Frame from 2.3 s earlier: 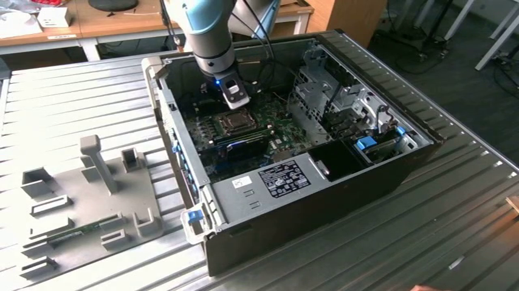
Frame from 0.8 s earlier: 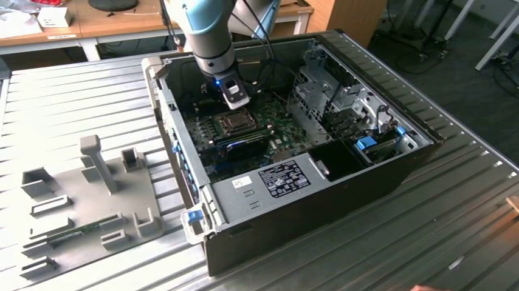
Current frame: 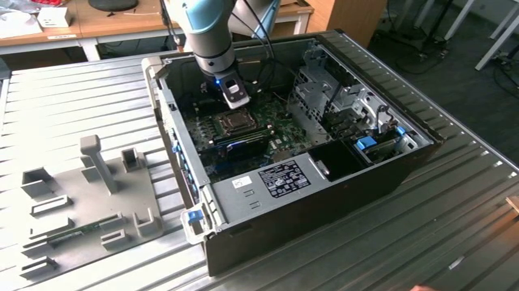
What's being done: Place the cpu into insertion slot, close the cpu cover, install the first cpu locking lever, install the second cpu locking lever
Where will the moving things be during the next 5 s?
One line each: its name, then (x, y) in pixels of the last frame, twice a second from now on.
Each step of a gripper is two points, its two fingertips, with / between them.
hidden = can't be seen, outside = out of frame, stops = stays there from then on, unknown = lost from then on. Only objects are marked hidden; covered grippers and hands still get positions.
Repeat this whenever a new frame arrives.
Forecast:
gripper: (234, 106)/(234, 106) (234, 102)/(234, 102) (234, 100)/(234, 100) (232, 100)/(232, 100) (232, 98)/(231, 98) (232, 95)/(232, 95) (231, 94)/(231, 94) (231, 94)/(231, 94) stops

